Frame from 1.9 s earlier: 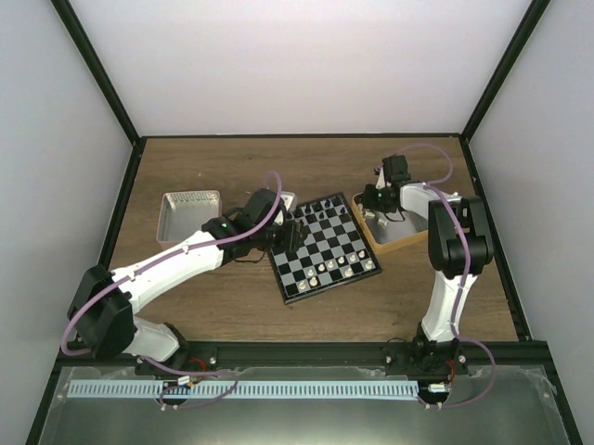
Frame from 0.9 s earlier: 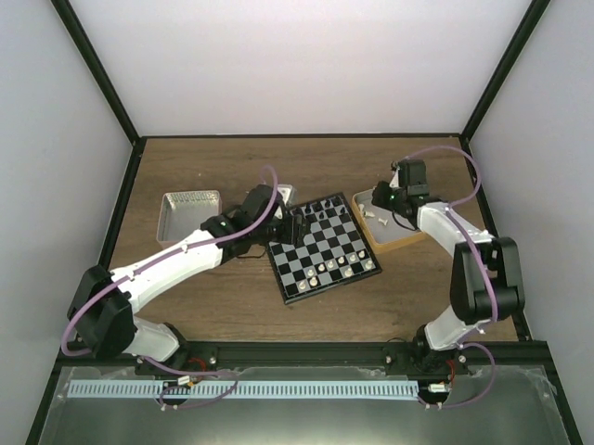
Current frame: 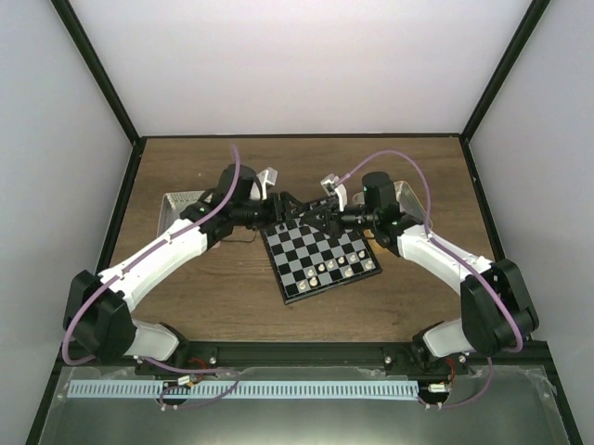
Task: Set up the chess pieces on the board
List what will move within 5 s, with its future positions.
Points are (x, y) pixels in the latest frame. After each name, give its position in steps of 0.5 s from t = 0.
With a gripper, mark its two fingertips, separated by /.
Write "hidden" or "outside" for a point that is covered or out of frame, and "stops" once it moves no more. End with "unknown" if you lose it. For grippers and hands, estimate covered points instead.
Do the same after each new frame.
white chess piece: (303, 219) (302, 218) (302, 219) (302, 210) (302, 209) (312, 219) (326, 258) hidden (324, 278) stops
robot's left gripper: (289, 215)/(305, 208) (300, 216)/(305, 212) (300, 216)/(303, 212) (303, 207)/(304, 202) (303, 206)/(303, 201) (271, 207)/(283, 193) (210, 183)/(238, 179) (199, 185)/(228, 182) stops
robot's right gripper: (301, 220)/(303, 218) (300, 222)/(302, 220) (301, 225)/(306, 220) (305, 216)/(309, 217) (307, 212)/(307, 212) (315, 222)/(317, 223) (337, 260)/(339, 260) (329, 278)/(332, 277) (327, 278)/(330, 277) (323, 277)/(329, 275) (320, 274)/(329, 271)

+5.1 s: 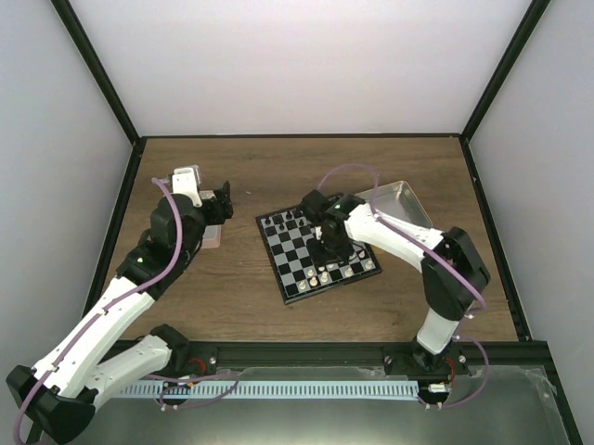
white chess piece: hidden hidden hidden (373, 218) (374, 218) hidden (375, 223) hidden hidden hidden (313, 247)
robot's left gripper: (199, 186)/(228, 183) (208, 188)/(237, 186) (222, 189)/(249, 187) (228, 185)/(255, 183) (229, 184)/(256, 182) (231, 185)/(257, 183) (231, 185)/(257, 183) (235, 186)/(261, 184) (239, 196)/(264, 192) (246, 210)/(269, 205) (271, 234)/(289, 231)
robot's right gripper: (316, 265)/(329, 262) (367, 210)/(381, 214) (364, 209)/(376, 212) (370, 209)/(380, 210) (370, 208)/(384, 210) (371, 215)/(384, 217) (372, 211)/(381, 213) (372, 196)/(381, 198) (310, 227)/(319, 226) (305, 247)/(319, 243) (330, 234)/(344, 235)

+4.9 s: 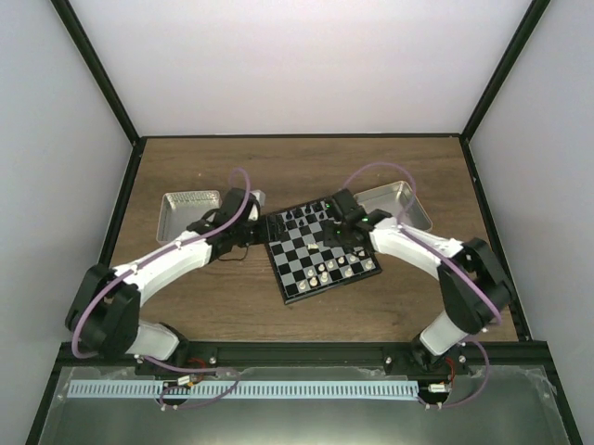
white chess piece: (313, 247) (313, 247) (313, 247) (313, 246) (312, 241) (311, 230) (314, 223) (314, 222) hidden hidden hidden
robot's left gripper: (266, 231)/(285, 227) (297, 243)/(310, 242) (303, 246)/(312, 245) (306, 244)/(310, 243) (304, 246)/(306, 245) (307, 227)/(308, 226) (310, 222)/(312, 222) (311, 222)/(313, 222) (291, 217)/(306, 216) (272, 207)/(290, 207) (274, 210)/(292, 210)
robot's right gripper: (324, 235)/(338, 236) (341, 234)/(354, 237) (340, 234)/(352, 237) (335, 235)/(348, 238) (318, 241)/(329, 244) (323, 225)/(333, 230) (317, 224)/(324, 227) (318, 223)/(318, 223) (337, 224)/(338, 225) (359, 255)/(360, 255) (358, 265)/(358, 265)

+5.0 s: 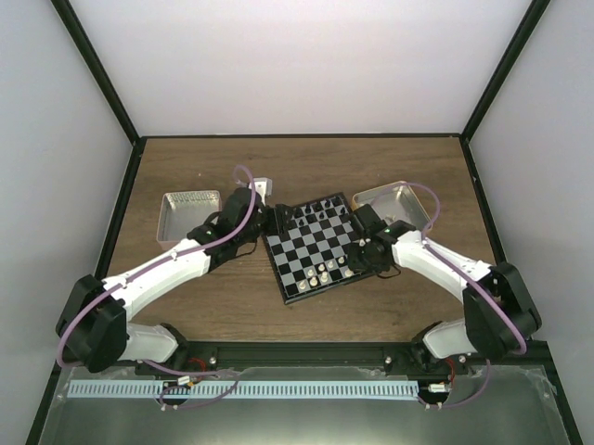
robot's right gripper: (357, 265)/(358, 265) (354, 267)/(360, 268) (370, 230)/(382, 234) (389, 205)/(404, 210) (387, 214)/(399, 217) (388, 214)/(398, 216) (392, 211)/(408, 217) (366, 205)/(377, 208) (359, 206)/(367, 209) (367, 205)/(375, 207) (368, 204)/(374, 205)

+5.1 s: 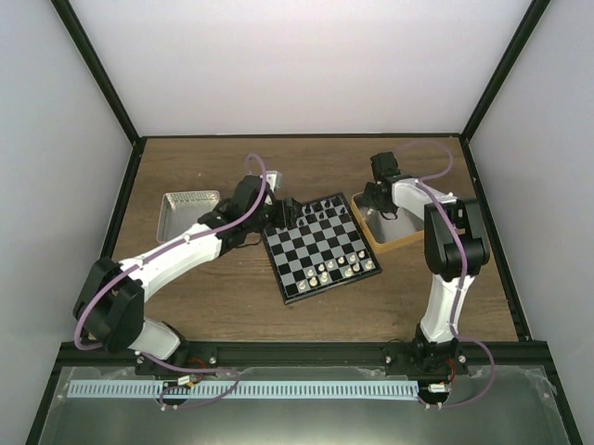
white chess piece: (370, 210) (346, 211) (326, 215) (315, 222) (313, 221) (311, 222) (309, 226) hidden hidden (336, 274) (336, 274)
robot's left gripper: (282, 206)/(301, 206) (283, 210)/(304, 210) (290, 223)/(311, 227) (300, 224)/(314, 226) (307, 226)/(315, 228) (304, 219)/(307, 220) (319, 243)/(322, 244) (332, 269)/(334, 270) stops
robot's right gripper: (372, 201)/(377, 203) (367, 193)/(371, 197) (320, 215)/(322, 220) (312, 218)/(314, 223) (310, 219)/(311, 225) (309, 195)/(318, 211) (385, 191)/(399, 207) (403, 201)/(417, 218) stops

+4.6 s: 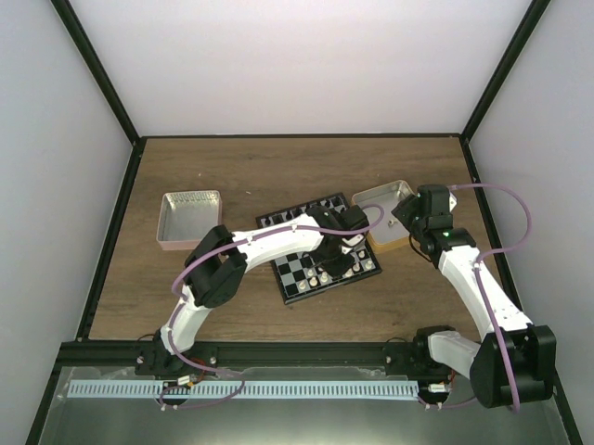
white pawn: (392, 222) hidden hidden hidden hidden hidden hidden (334, 192) (315, 195) (305, 197) (306, 198)
robot's left gripper: (332, 269)/(337, 273) (334, 269)/(339, 272) (333, 262)/(343, 269) (306, 218)/(318, 223) (288, 214)/(301, 217) (288, 214)/(301, 217) (278, 207)/(292, 209) (270, 186)/(287, 185) (297, 193)/(307, 188) (302, 193)/(307, 188) (305, 195)/(307, 192)
robot's right gripper: (401, 203)/(416, 219) (401, 203)/(416, 220) (400, 204)/(415, 219) (389, 214)/(401, 222) (386, 216)/(397, 222) (390, 220)/(395, 222) (382, 199)/(386, 202) (335, 195)/(338, 196) (310, 201)/(311, 200) (304, 199)/(305, 196) (304, 203)/(305, 200)

